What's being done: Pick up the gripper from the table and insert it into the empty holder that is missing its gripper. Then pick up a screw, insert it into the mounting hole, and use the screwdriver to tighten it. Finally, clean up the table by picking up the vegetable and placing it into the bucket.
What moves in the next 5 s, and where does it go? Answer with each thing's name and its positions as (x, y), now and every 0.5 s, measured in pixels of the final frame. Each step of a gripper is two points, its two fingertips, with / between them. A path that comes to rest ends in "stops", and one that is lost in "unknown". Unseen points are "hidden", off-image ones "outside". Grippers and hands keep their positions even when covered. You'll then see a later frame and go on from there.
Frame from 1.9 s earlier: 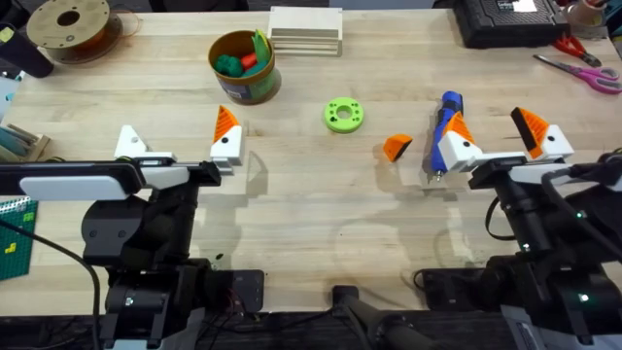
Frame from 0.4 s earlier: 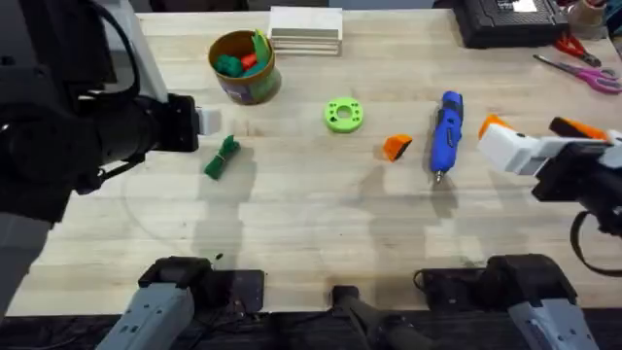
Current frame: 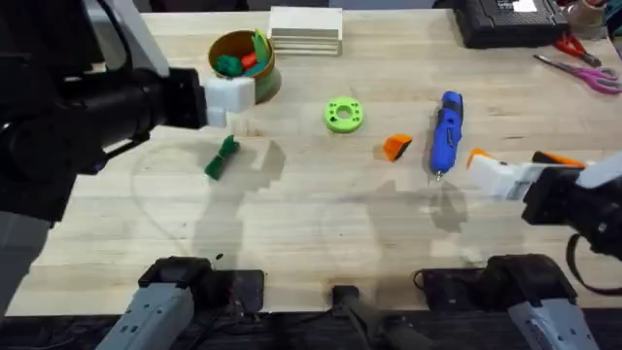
left gripper: (219, 70)/(253, 95) (231, 66)/(267, 89) (182, 80)/(289, 113) (207, 102)/(301, 135) (227, 120)/(311, 154) (227, 120)/(311, 154) (227, 120)/(311, 154) (227, 120)/(311, 154) (247, 126)/(325, 174) (257, 131)/(330, 187) (262, 134)/(332, 192)
right gripper: (473, 150)/(536, 153) (466, 174)/(527, 176) (466, 174)/(527, 176) (466, 174)/(527, 176) (466, 174)/(527, 176) (466, 174)/(527, 176) (481, 128)/(540, 133) (465, 110)/(520, 116) (411, 125)/(456, 113) (387, 150)/(426, 133) (382, 160)/(407, 147)

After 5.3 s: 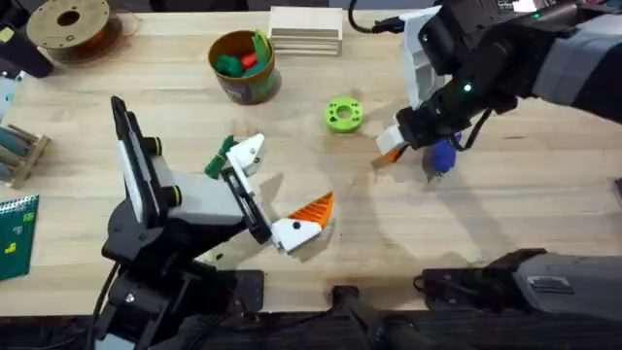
orange gripper finger: (397, 147) (358, 141) (320, 136) (293, 137) (283, 145) (274, 147) (268, 146) (262, 145) (259, 145) (261, 147) (268, 149)
left gripper: (262, 134)/(332, 192) (262, 134)/(333, 192) (262, 134)/(333, 192) (262, 134)/(333, 192) (260, 133)/(331, 188) (254, 131)/(329, 181) (252, 130)/(326, 177) (249, 130)/(324, 173) (262, 130)/(323, 171) (287, 134)/(327, 176) (294, 139)/(331, 184)
right gripper: (390, 158)/(401, 152) (355, 147)/(365, 146) (320, 135)/(328, 141) (296, 130)/(303, 141) (287, 135)/(294, 147) (277, 135)/(284, 148) (267, 134)/(275, 148) (258, 134)/(267, 149) (251, 131)/(265, 148) (251, 126)/(271, 142) (256, 120)/(276, 131)

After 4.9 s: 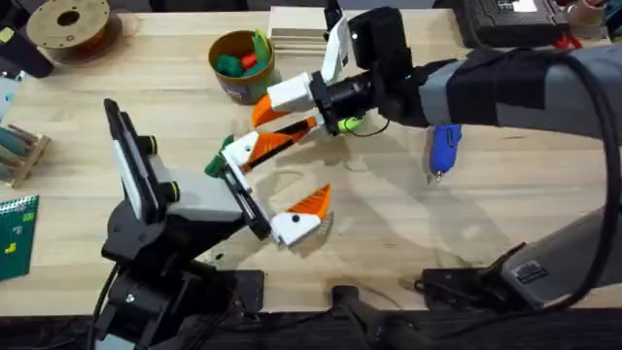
small black screw: hidden hidden (333, 119) (333, 119) hidden hidden (339, 100) hidden hidden hidden hidden
right gripper: (255, 124)/(275, 135) (260, 100)/(278, 116) (300, 78)/(325, 84) (320, 116)/(340, 115) (330, 118)/(338, 119) (331, 118)/(336, 119) (335, 105)/(340, 106) (309, 110)/(314, 111) (262, 130)/(267, 131) (250, 149)/(255, 150) (250, 150)/(255, 151)

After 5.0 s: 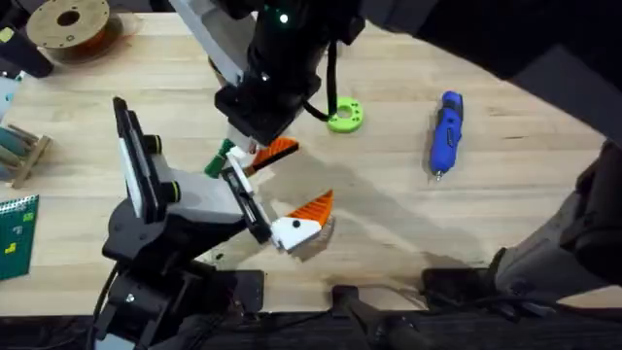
orange gripper finger: (272, 152) (272, 152) (272, 152) (272, 152) (272, 152) (281, 164) (287, 171) stops
small black screw: hidden hidden hidden (253, 151) (253, 151) (260, 165) (266, 174) stops
blue electric screwdriver: (446, 134) (446, 134) (446, 134) (446, 134) (446, 134) (446, 134) (446, 134) (446, 134) (446, 134) (447, 139) (452, 111)
left gripper: (298, 145)/(332, 190) (298, 145)/(332, 190) (298, 145)/(332, 190) (298, 145)/(332, 190) (298, 145)/(332, 190) (308, 157)/(322, 176) (313, 164)/(317, 167) stops
right gripper: (250, 150)/(255, 151) (250, 150)/(255, 151) (245, 153)/(255, 150) (235, 146)/(252, 133) (291, 117)/(316, 97) (363, 162)/(400, 135) (424, 158)/(464, 138) (442, 108)/(492, 107) (430, 111)/(481, 115) (431, 124)/(467, 126) (447, 87)/(473, 83)

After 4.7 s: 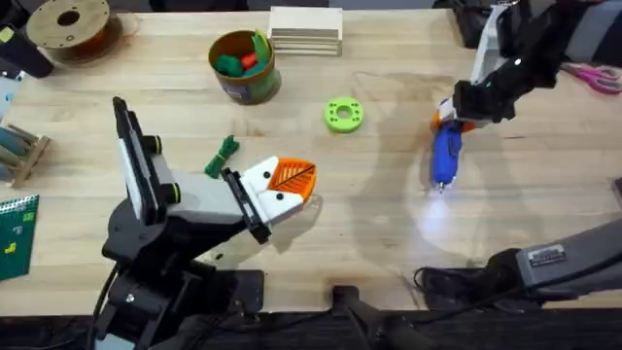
blue electric screwdriver: (447, 142) (456, 91) (408, 66) (284, 66) (259, 78) (258, 77) (257, 71) (276, 51) (380, 47) hidden hidden
right gripper: (435, 128)/(464, 128) (455, 59)/(479, 53) (409, 24)/(437, 10) (264, 24)/(292, 4) (232, 51)/(270, 17) (231, 57)/(267, 23) (229, 53)/(265, 22) (250, 19)/(288, 1) (359, 41)/(384, 12) (374, 94)/(389, 55) (376, 108)/(395, 61)

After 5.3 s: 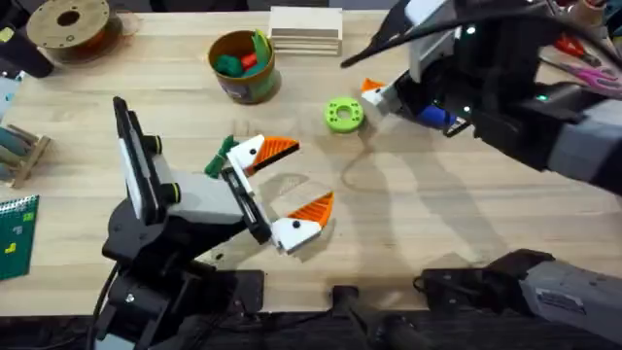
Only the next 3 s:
orange gripper finger: (272, 152) (224, 134) (247, 136) hidden hidden hidden hidden
small black screw: (253, 151) (203, 137) hidden hidden hidden hidden hidden
green toy vegetable: (222, 157) (222, 157) hidden (222, 157) (222, 157) hidden (243, 54)
left gripper: (299, 145)/(332, 191) (252, 123)/(302, 153) (241, 134)/(262, 156) (223, 144)/(263, 164) (213, 130)/(247, 144) (220, 31)/(229, 35) (237, 51)/(249, 54)
right gripper: (364, 81)/(398, 29) (334, 88)/(381, 41) stops

